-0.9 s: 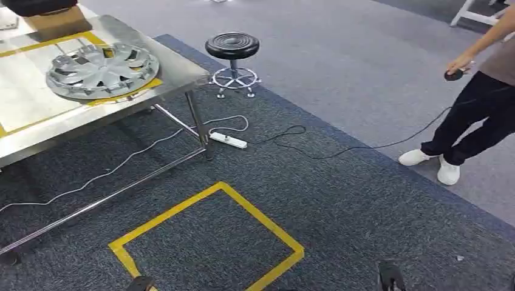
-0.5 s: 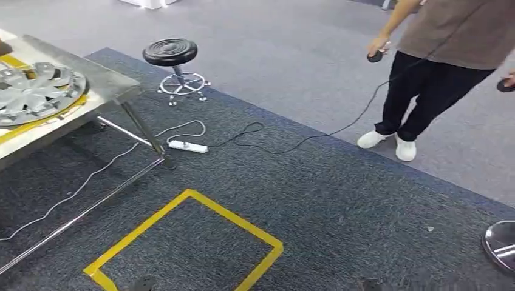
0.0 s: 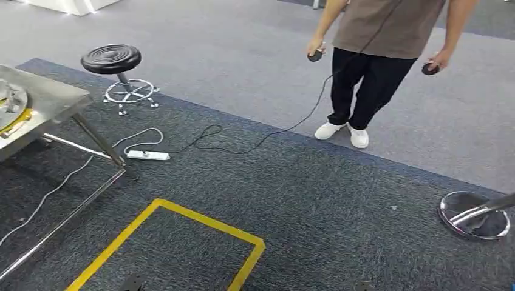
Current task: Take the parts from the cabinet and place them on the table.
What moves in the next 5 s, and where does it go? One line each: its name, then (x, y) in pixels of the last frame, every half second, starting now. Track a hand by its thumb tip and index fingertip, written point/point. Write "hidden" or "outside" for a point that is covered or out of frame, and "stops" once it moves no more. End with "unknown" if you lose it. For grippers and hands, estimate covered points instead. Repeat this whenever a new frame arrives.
left hand: (323, 51)/(309, 55) (254, 47)/(241, 51) (193, 50)/(180, 56) (124, 62)/(112, 70) outside outside outside outside outside outside outside
right hand: (427, 61)/(430, 69) (356, 43)/(359, 51) (291, 41)/(295, 49) (224, 46)/(229, 53) (159, 55)/(167, 62) (95, 65)/(107, 72) (44, 74)/(60, 80) outside outside outside outside

